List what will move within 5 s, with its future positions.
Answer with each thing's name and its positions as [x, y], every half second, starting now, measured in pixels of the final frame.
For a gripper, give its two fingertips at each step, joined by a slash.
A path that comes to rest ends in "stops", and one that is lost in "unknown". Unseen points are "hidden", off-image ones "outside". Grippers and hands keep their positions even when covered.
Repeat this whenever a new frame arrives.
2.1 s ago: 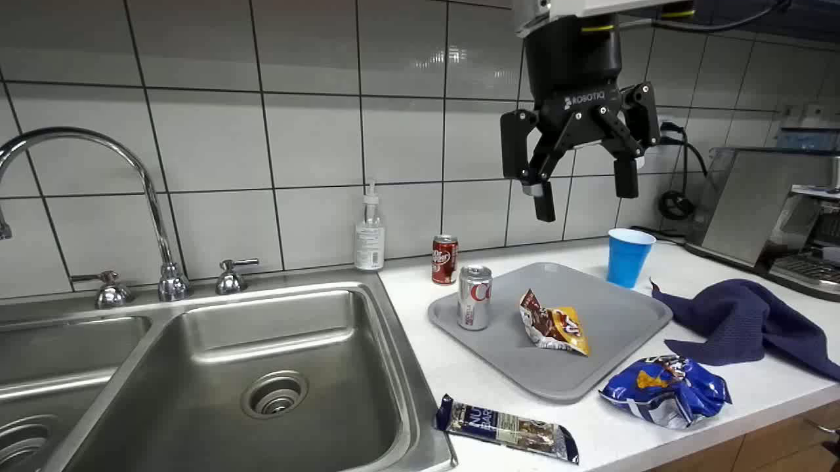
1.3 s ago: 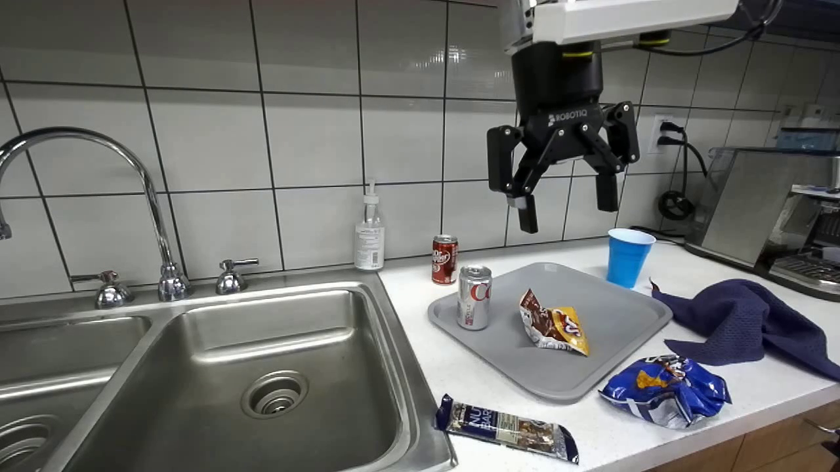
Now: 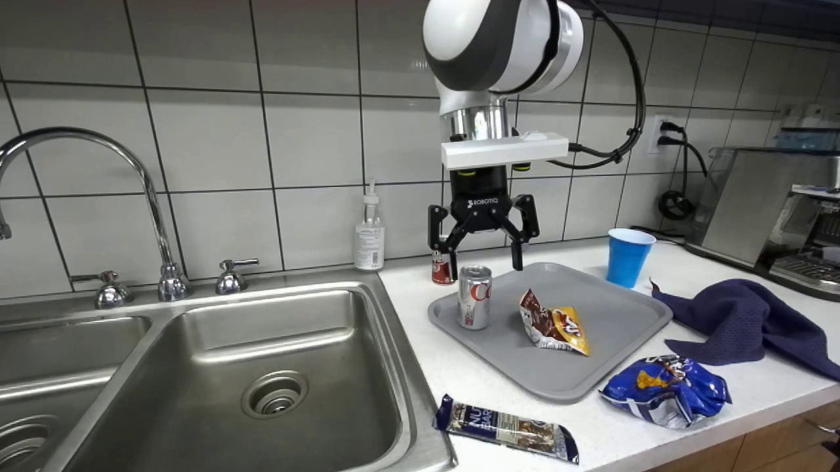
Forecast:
gripper: [515, 269]/[457, 278] [505, 272]/[451, 279] [510, 271]/[457, 278] [508, 273]/[456, 280] [509, 275]/[458, 283] [502, 276]/[453, 283] [503, 281]/[457, 289] [500, 284]/[455, 291] [496, 283]/[459, 290] [491, 285]/[462, 289] [492, 273]/[464, 277]

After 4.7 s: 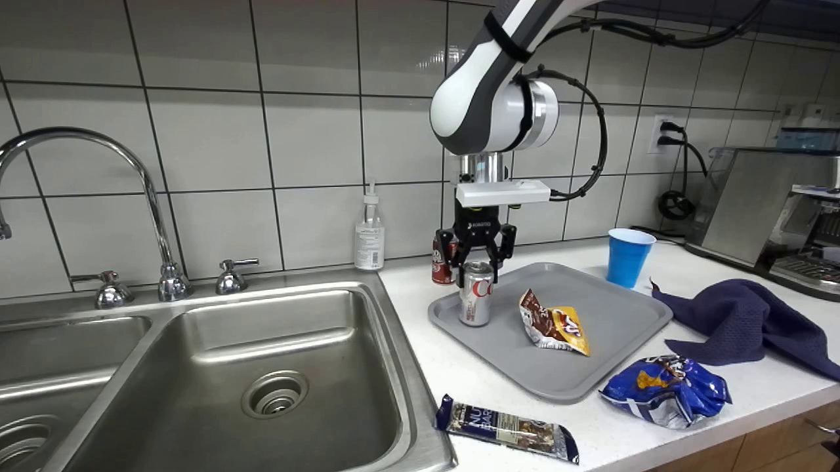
silver soda can: [476, 294] [472, 280] [462, 277] [448, 294] [445, 313] [448, 325] [449, 329] stops
gripper: [491, 282]/[462, 287] [491, 265]/[462, 270] [476, 261]/[447, 266] [462, 280]/[431, 288] [459, 294]/[429, 305] [463, 307]/[433, 319] [463, 311]/[434, 323] [469, 300]/[425, 318] [469, 280]/[425, 296] [488, 259]/[445, 271] [511, 258]/[469, 269]

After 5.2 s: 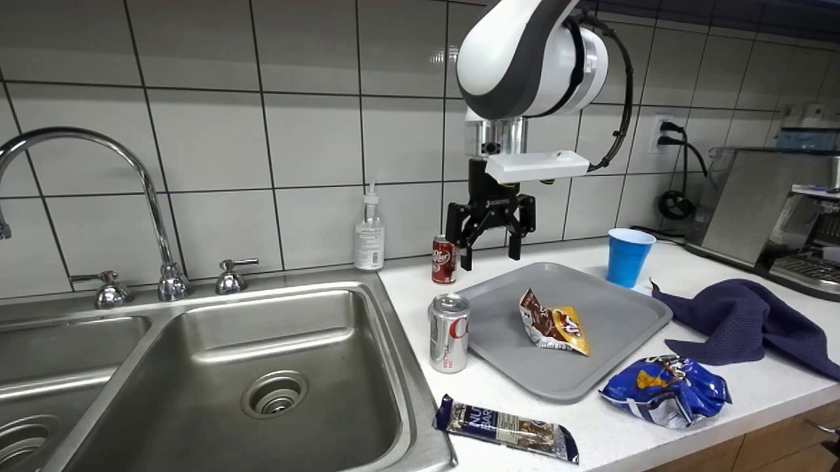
gripper: [511, 258]/[469, 269] [510, 260]/[469, 272] [515, 271]/[485, 286] [533, 281]/[516, 301] [551, 295]/[541, 319] [559, 301]/[552, 326] [561, 304]/[554, 328] [559, 315]/[557, 324] [558, 319]/[558, 320] [555, 317]/[555, 317] [547, 303]/[547, 303]

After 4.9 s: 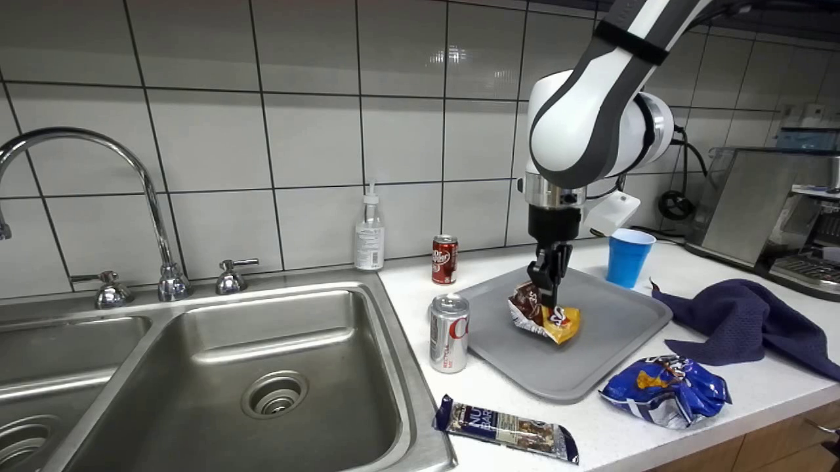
brown and yellow snack bag: [543, 315] [534, 297] [523, 285] [512, 272] [501, 264] [492, 260] [484, 257] [481, 258] [479, 262] stops
gripper: [549, 305]/[548, 305] [539, 289]/[539, 289] [528, 272]/[528, 273] [516, 262]/[516, 262] [505, 255]/[505, 256] [494, 254]/[494, 254] [484, 249]/[484, 249] [490, 245]/[476, 249] [502, 243]/[470, 252] [511, 243]/[477, 254] [530, 235]/[495, 245]

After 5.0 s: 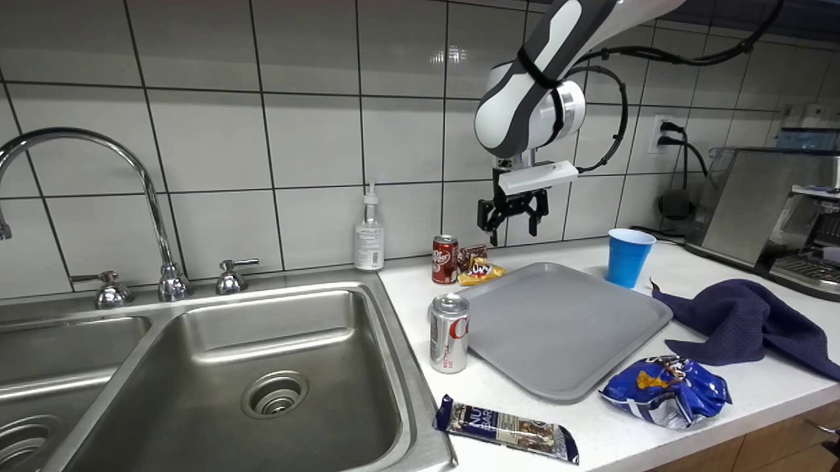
gripper: [530, 235]/[495, 245] [560, 238]/[525, 249] [591, 238]/[553, 248] [610, 235]/[570, 244] [621, 234]/[580, 242] [629, 233]/[587, 241] stops

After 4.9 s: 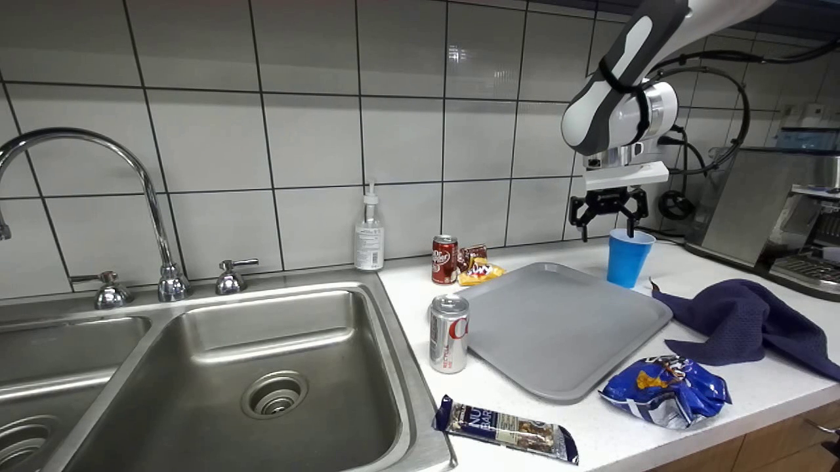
blue plastic cup: [629, 257] [629, 257] [625, 256] [621, 256] [619, 248] [608, 240] [591, 234] [579, 234] [570, 239] [565, 244] [562, 249]
gripper: [629, 236]/[587, 242] [624, 239]/[586, 243] [612, 247]/[595, 249] [604, 247]/[603, 248] [603, 240]/[602, 240] [593, 232]/[592, 232] [575, 224]/[574, 224] [565, 223]/[564, 223] [553, 231]/[552, 232] [546, 236]/[545, 237] [547, 243]/[546, 243]

